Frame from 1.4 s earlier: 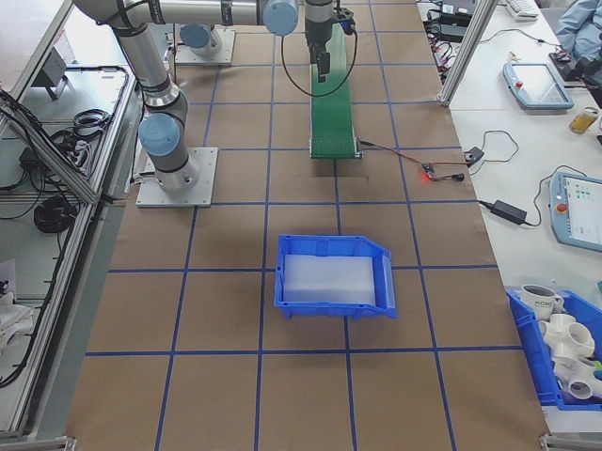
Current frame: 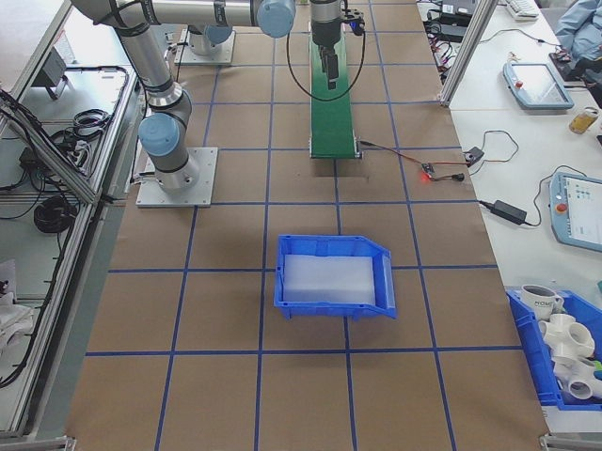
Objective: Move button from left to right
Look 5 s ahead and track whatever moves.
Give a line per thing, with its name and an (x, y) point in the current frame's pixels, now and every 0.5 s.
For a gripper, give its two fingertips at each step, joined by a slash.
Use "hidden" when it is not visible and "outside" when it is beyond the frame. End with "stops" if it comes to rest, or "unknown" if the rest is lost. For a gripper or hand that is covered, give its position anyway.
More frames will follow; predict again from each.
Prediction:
robot's left gripper: outside outside outside outside outside outside outside outside outside outside (335, 9)/(335, 9)

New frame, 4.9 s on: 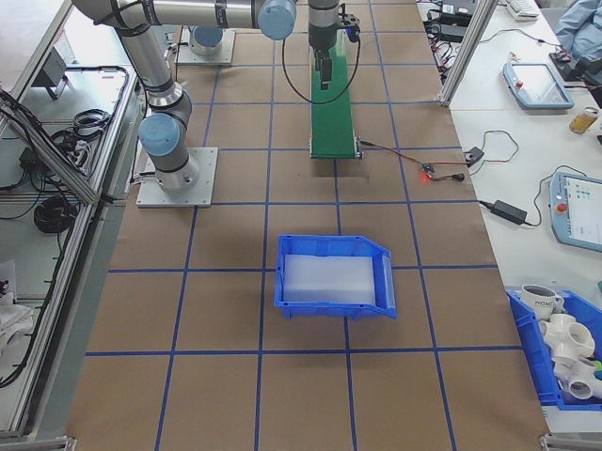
robot's left gripper: (336, 7)/(336, 7) (330, 21)/(330, 21) (326, 20)/(328, 28) (321, 17)/(324, 27) (314, 4)/(317, 14) outside outside outside/(314, 2) stops
robot's right gripper: (320, 71)/(325, 89) (320, 71)/(325, 90) (320, 72)/(325, 90) (320, 73)/(325, 91) (320, 74)/(325, 92) (320, 76)/(325, 94) (322, 80)/(327, 98) (324, 82)/(328, 100) (332, 88)/(337, 106) (340, 104)/(345, 121) (341, 103)/(345, 122)

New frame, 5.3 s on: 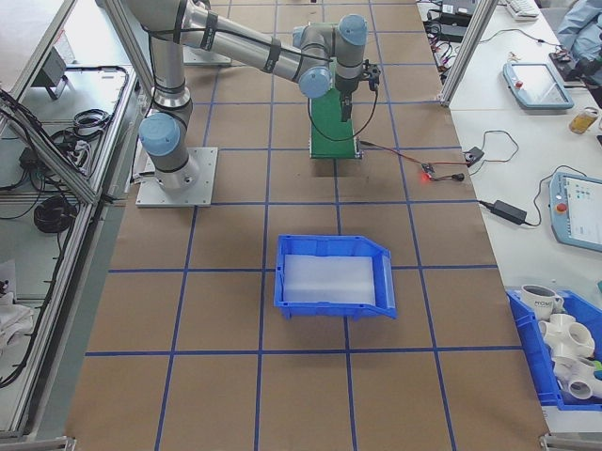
green-capped push button: hidden hidden hidden (328, 108) (330, 119) (339, 131) (348, 143) (351, 177) (349, 227) (344, 262) (339, 278)
robot's right gripper: (343, 101)/(345, 120) (343, 98)/(343, 118) (338, 93)/(338, 113) (337, 92)/(337, 112) (337, 118)/(338, 124) (330, 129)/(331, 134) (344, 141)/(345, 145) (362, 172)/(364, 177) (356, 225)/(360, 230) (344, 264)/(354, 270) (326, 272)/(355, 283)

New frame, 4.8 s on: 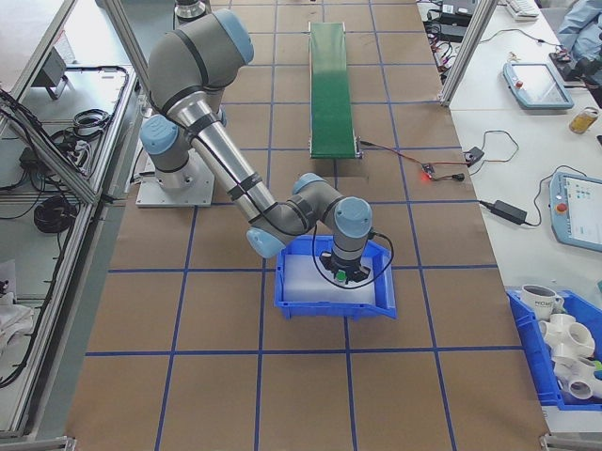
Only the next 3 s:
robot's right gripper: (333, 273)/(354, 282) (325, 272)/(354, 282) (325, 247)/(355, 259) (326, 193)/(350, 213) (333, 127)/(347, 149) (329, 78)/(335, 99) (320, 54)/(322, 73)

